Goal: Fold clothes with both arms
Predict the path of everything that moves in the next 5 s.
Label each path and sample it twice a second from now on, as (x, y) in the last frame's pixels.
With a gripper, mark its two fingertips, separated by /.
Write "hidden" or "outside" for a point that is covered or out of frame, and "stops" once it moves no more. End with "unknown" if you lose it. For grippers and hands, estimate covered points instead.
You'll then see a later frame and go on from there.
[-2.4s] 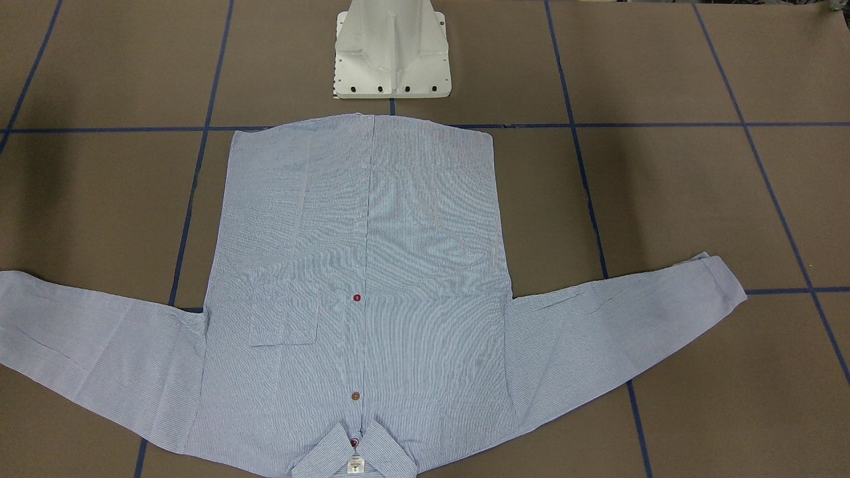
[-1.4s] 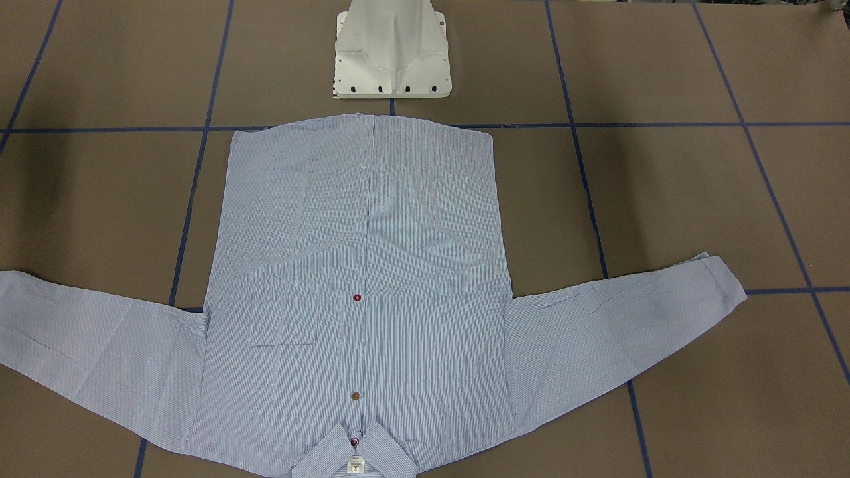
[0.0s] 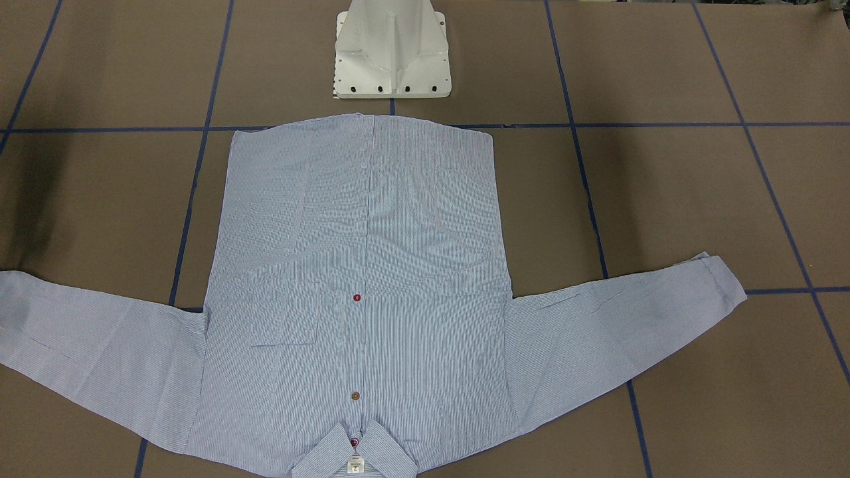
light blue striped shirt: (356, 305) (356, 305) (358, 305) (361, 305) (364, 305) (375, 305) (388, 303) (396, 303) stops
robot's left gripper: outside outside outside outside outside outside outside outside outside outside/(841, 227) (836, 276)/(788, 269)
robot's right gripper: outside (1, 277)/outside outside outside (37, 295)/(37, 295) (210, 314)/(210, 314) (380, 322)/(380, 322) (431, 310)/(431, 310) (454, 302)/(436, 301) (451, 290)/(399, 284) (299, 287)/(250, 280)

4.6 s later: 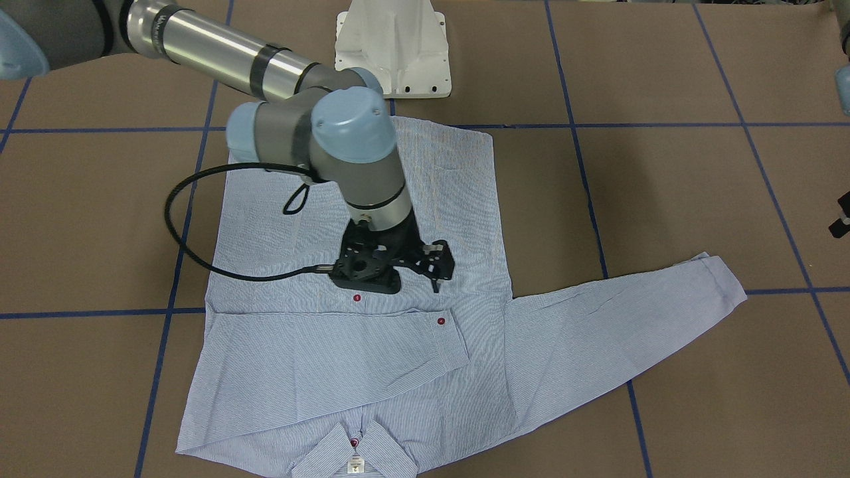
light blue striped shirt: (396, 303) (396, 303) (396, 303) (396, 303) (396, 303) (396, 303) (393, 303) (381, 303) (369, 302) (362, 301) (359, 300)
robot's left gripper: outside/(834, 235) (820, 280)/(774, 274) (754, 281)/(718, 281) (738, 270)/(711, 273) (733, 268)/(712, 270) (721, 270)/(715, 270) (687, 282)/(687, 282) (599, 304)/(599, 304) (445, 305)/(445, 305) (352, 293)/(351, 293) (309, 277)/(309, 277)
robot's right gripper: (433, 289)/(380, 282) (268, 289)/(219, 280) (127, 284)/(79, 276) (96, 283)/(47, 272) (92, 284)/(44, 274) (85, 285)/(36, 274) (76, 275)/(27, 265) (67, 265)/(20, 257) (56, 258)/(10, 252) (50, 253)/(4, 248) (50, 253)/(3, 248)

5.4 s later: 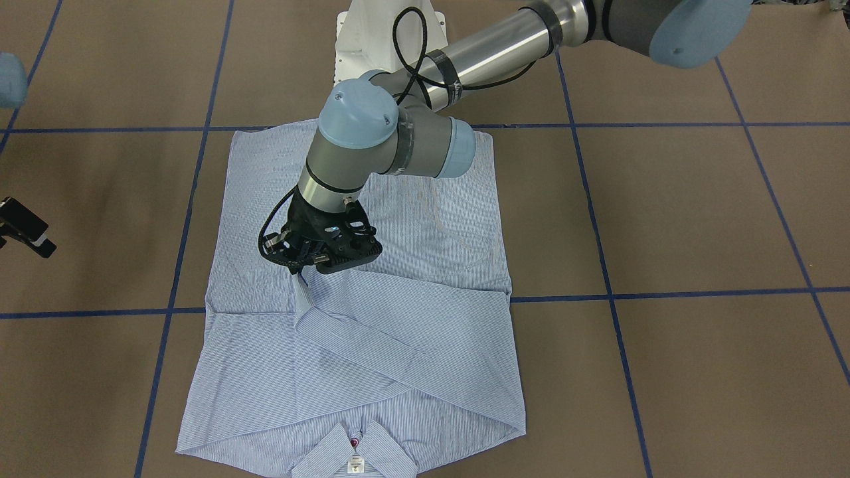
robot's left gripper: (293, 270)/(293, 270) (286, 267)/(282, 268) (282, 258)/(266, 261) (359, 235)/(345, 237) (455, 211)/(445, 210) (473, 203)/(462, 202) (477, 200)/(465, 199) (479, 198)/(467, 197) (481, 183)/(467, 183) (485, 135)/(473, 138) (506, 132)/(495, 136)
robot's right gripper: (50, 253)/(3, 247) (50, 252)/(3, 247) (75, 244)/(29, 240) (211, 208)/(170, 201) (275, 148)/(244, 133) (252, 139)/(229, 122) (245, 143)/(227, 128) (243, 139)/(234, 132) (242, 130)/(242, 129) stops

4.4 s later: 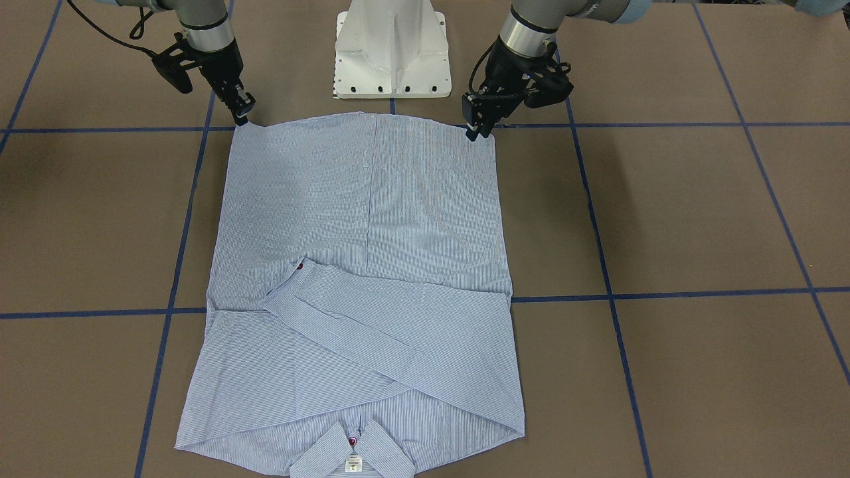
robot's left gripper: (482, 139)/(470, 142) (506, 132)/(495, 136) (498, 136)/(487, 141) (495, 142)/(485, 146) (498, 141)/(488, 145) (496, 140)/(487, 144) (489, 141)/(489, 141) (493, 138)/(484, 143) (495, 138)/(483, 143) (492, 139)/(486, 142) (485, 133)/(485, 133)

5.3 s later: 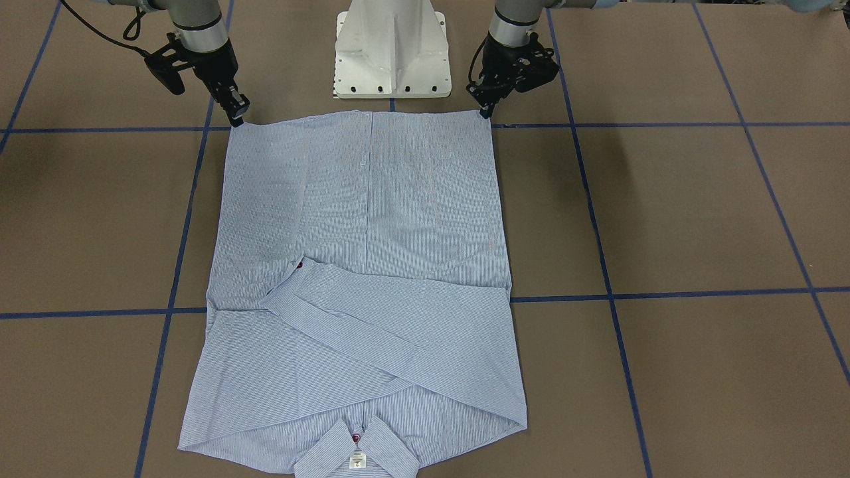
light blue striped shirt: (357, 293) (365, 283) (373, 273) (378, 277) (379, 298) (379, 316) (380, 333) stops
robot's left gripper: (484, 117)/(484, 117) (490, 90)/(489, 90) (487, 85)/(487, 85) (505, 122)/(505, 122) (554, 187)/(554, 187) (558, 269)/(558, 269) (549, 343)/(549, 343) (550, 369)/(550, 369) (546, 374)/(546, 374) (546, 375)/(546, 375) (547, 372)/(540, 379)
robot's right gripper: (238, 125)/(238, 125) (245, 119)/(244, 119) (250, 112)/(250, 111) (233, 137)/(232, 137) (193, 191)/(193, 190) (204, 284)/(204, 283) (209, 328)/(208, 327) (218, 348)/(218, 347) (216, 357)/(216, 356) (209, 364)/(208, 363) (210, 367)/(209, 366)

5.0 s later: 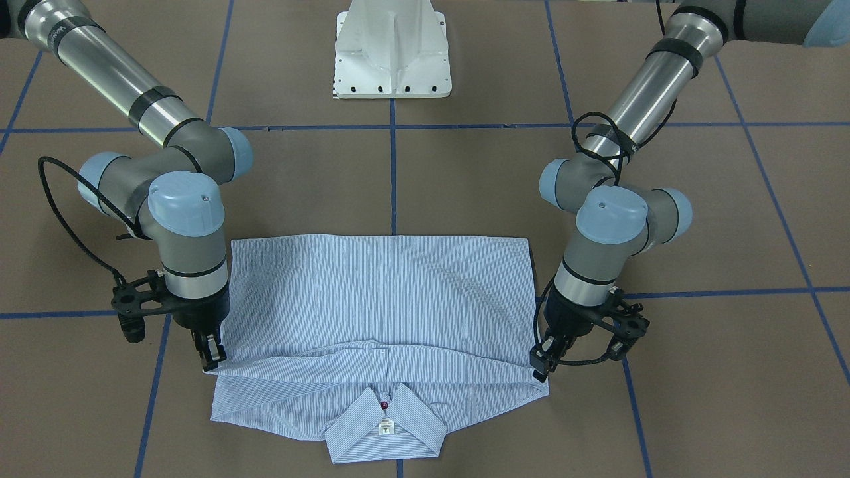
light blue striped shirt: (381, 337) (381, 337) (381, 337) (381, 337) (381, 337) (381, 337) (380, 335) (360, 281) (333, 203) (332, 197) (331, 193)
robot's left gripper: (547, 372)/(539, 379) (557, 375)/(545, 386) (570, 354)/(559, 364) (573, 346)/(562, 355) (576, 345)/(565, 354) (577, 345)/(566, 354) (578, 345)/(567, 354) (571, 332)/(560, 340) (534, 259)/(522, 265) (496, 206)/(483, 213) (478, 190)/(464, 198)
robot's right gripper: (210, 367)/(209, 366) (216, 372)/(216, 370) (232, 355)/(220, 331) (236, 278)/(221, 254) (236, 261)/(222, 238) (244, 256)/(232, 236) (242, 243)/(242, 242) (255, 166)/(255, 165) (288, 68)/(288, 68) (300, 69)/(285, 57) (304, 110)/(280, 86)

